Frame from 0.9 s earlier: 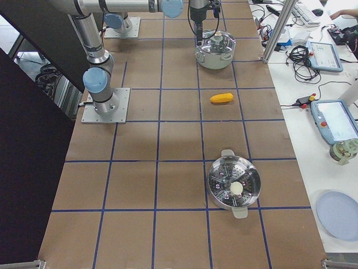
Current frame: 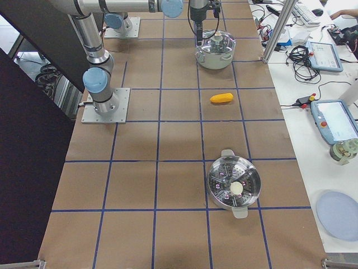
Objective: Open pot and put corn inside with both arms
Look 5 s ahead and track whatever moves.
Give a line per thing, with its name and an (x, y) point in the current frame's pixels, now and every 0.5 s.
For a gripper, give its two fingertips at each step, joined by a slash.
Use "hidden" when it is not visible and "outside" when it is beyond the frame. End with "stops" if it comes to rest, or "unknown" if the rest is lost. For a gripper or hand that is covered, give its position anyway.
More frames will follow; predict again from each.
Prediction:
yellow corn cob: (222, 98) (222, 98) (222, 98) (222, 98) (222, 98) (222, 98) (222, 98) (222, 98) (222, 98) (224, 94) (227, 73)
glass pot lid: (216, 41) (216, 41) (216, 41) (216, 41) (216, 41) (216, 41) (216, 41) (217, 37) (219, 21) (221, 9) (219, 13)
left gripper: (200, 45)/(199, 42) (200, 45)/(199, 42) (200, 45)/(199, 42) (200, 45)/(199, 42) (200, 45)/(200, 42) (204, 51)/(204, 48) (217, 72)/(217, 67) (226, 89)/(226, 83) (223, 98)/(223, 92) (223, 98)/(223, 93) (225, 78)/(226, 72)
right gripper: outside outside outside (219, 29)/(218, 25) (219, 34)/(219, 30) (219, 37)/(219, 33) (218, 36)/(218, 33) (218, 32)/(218, 29) (220, 17)/(220, 14) (221, 5)/(221, 3) (221, 11)/(221, 8)

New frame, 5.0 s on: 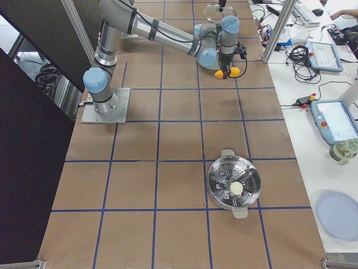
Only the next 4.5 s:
yellow corn cob: (227, 73) (224, 61) (221, 50) (218, 47) (216, 50) stops
glass pot lid: (219, 13) (217, 18) (215, 23) stops
left gripper: (225, 78)/(226, 72) (223, 66)/(223, 60) (220, 53)/(220, 48) (218, 49)/(218, 44) (217, 50)/(217, 44) (216, 42)/(216, 37) (206, 40)/(206, 35) (192, 42)/(192, 37) stops
right gripper: (221, 11)/(221, 8) (218, 16)/(218, 13) (215, 21)/(215, 18) (214, 23)/(214, 20) (214, 22)/(214, 19) (215, 17)/(215, 14) outside outside outside outside

